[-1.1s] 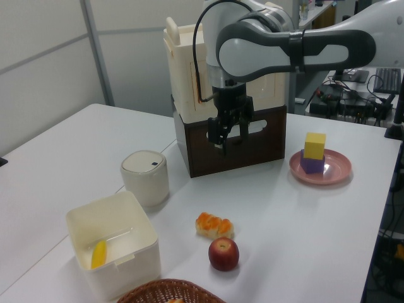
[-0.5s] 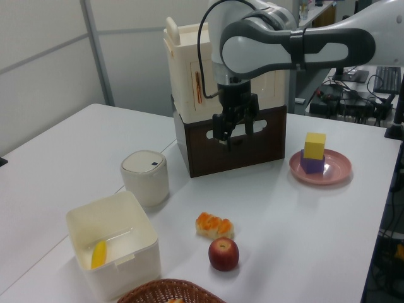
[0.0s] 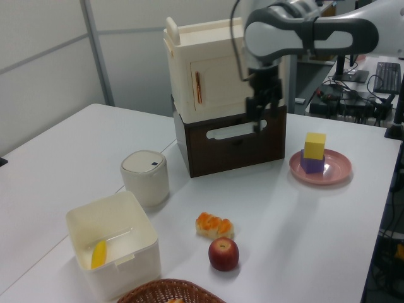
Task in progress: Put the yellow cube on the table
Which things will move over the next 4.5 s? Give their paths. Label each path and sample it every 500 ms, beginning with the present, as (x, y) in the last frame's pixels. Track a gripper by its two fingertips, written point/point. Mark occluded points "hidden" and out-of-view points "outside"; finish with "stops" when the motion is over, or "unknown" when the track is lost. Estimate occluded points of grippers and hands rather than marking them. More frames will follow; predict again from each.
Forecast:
yellow cube: (314, 146) (314, 146) (314, 146) (314, 146) (314, 146) (305, 141) (269, 157) (249, 181) (245, 179) (245, 179)
gripper: (274, 118)/(258, 132) (312, 111)/(302, 124) (325, 126)/(316, 140) (327, 127)/(320, 142) (321, 141)/(316, 154) (312, 136)/(309, 146) (274, 151)/(268, 163) (253, 160)/(242, 179) (229, 167)/(210, 187) (238, 147)/(218, 166)

